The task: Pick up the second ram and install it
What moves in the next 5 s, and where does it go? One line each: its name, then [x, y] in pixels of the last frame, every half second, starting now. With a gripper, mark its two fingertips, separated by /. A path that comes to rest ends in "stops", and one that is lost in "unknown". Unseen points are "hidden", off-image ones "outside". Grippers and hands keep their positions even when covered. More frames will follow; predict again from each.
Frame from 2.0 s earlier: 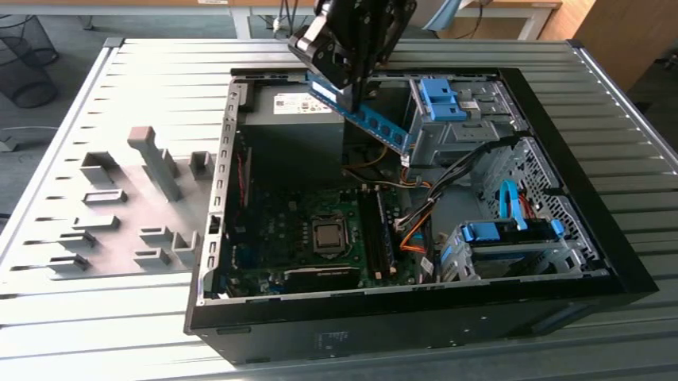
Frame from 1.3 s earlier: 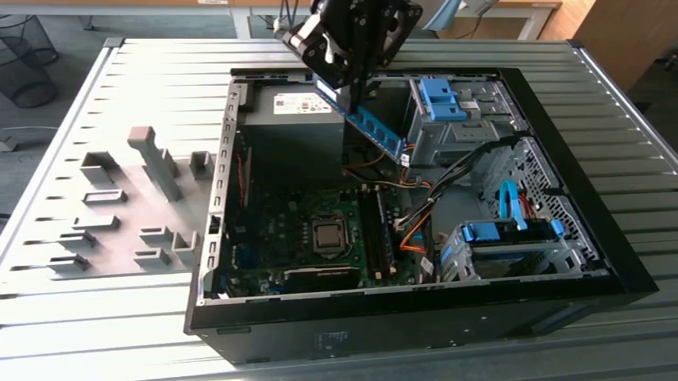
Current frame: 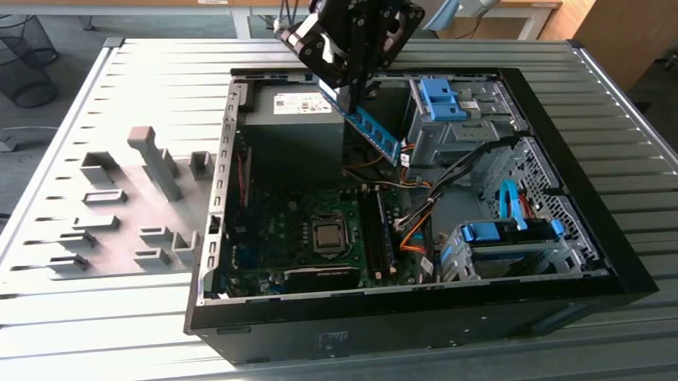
blue RAM stick: [357, 119] [357, 119] [357, 122] [355, 125] [354, 127] [353, 130] stops

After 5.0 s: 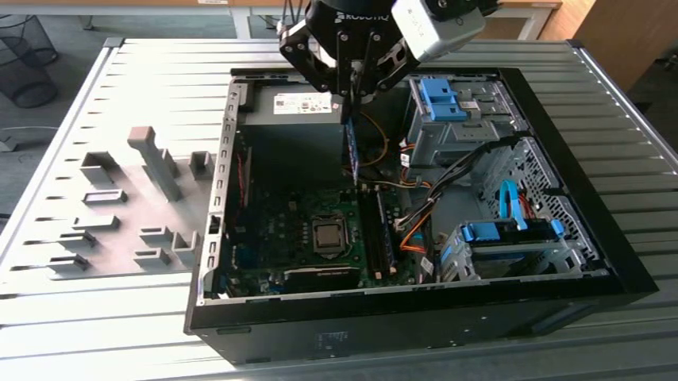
blue RAM stick: [350, 132] [348, 133] [347, 133] [347, 133] [349, 135] [350, 137] [352, 139] [353, 142] [354, 144] [355, 147] [356, 150]
gripper: [351, 130]/[347, 130] [351, 131]/[347, 131] [351, 131]/[347, 131] [351, 131]/[347, 131] [351, 131]/[348, 131] [352, 133]/[349, 133] [352, 135]/[348, 135] [352, 135]/[348, 136] [352, 136]/[348, 136] [351, 139]/[348, 139] [353, 145]/[350, 145]

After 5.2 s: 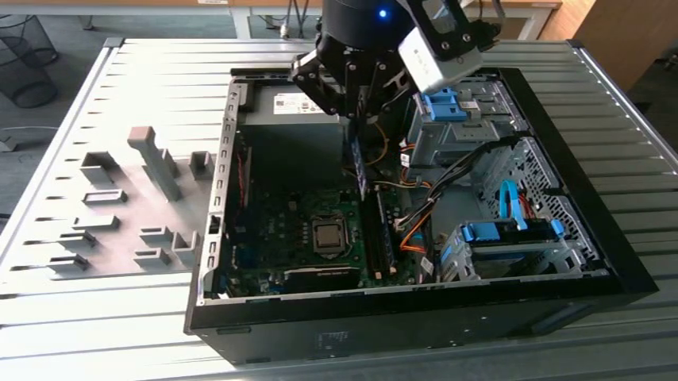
blue RAM stick: [356, 151] [361, 159] [365, 166] [367, 174] [371, 181] [372, 183] [372, 184] [372, 184] [373, 188] [374, 192] [376, 196]
gripper: [356, 147]/[352, 147] [361, 152]/[358, 152] [363, 157]/[360, 157] [365, 163]/[362, 163] [368, 168]/[365, 168] [369, 171]/[366, 171] [369, 171]/[366, 171] [369, 171]/[366, 171] [371, 172]/[368, 173] [373, 177]/[370, 177] [373, 181]/[370, 181]

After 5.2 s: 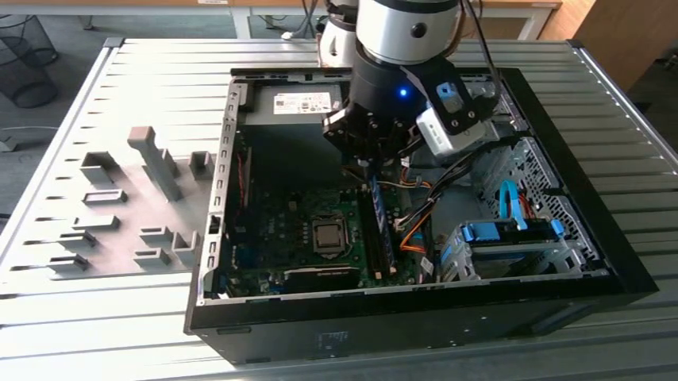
blue RAM stick: [376, 198] [377, 201] [377, 202] [377, 202] [377, 204] [377, 205] [376, 207] [376, 208] [377, 210] [377, 214] [377, 217]
gripper: [373, 183]/[370, 183] [374, 186]/[371, 186] [374, 186]/[371, 186] [374, 186]/[371, 186] [374, 187]/[371, 187] [374, 190]/[371, 190] [374, 193]/[371, 193] [374, 193]/[371, 193] [374, 197]/[371, 197] [375, 200]/[373, 200] [375, 206]/[373, 206]

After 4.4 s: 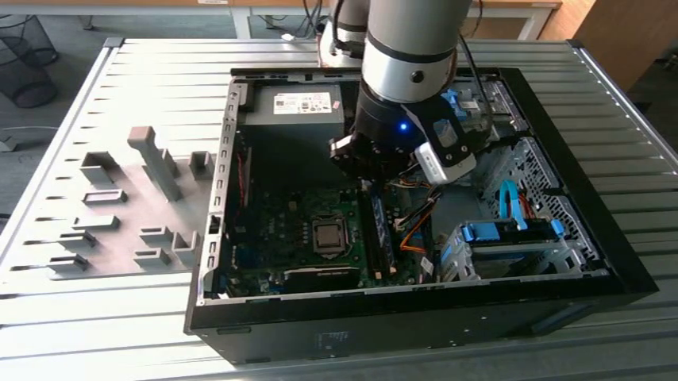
blue RAM stick: [377, 213] [377, 217] [377, 220] [376, 222] [376, 224] [375, 225] [374, 226] stops
gripper: [375, 199]/[372, 200] [375, 205]/[373, 205] [375, 209]/[372, 209] [374, 212]/[372, 212] [374, 213]/[372, 213] [374, 216]/[371, 216] [373, 218]/[370, 218] stops

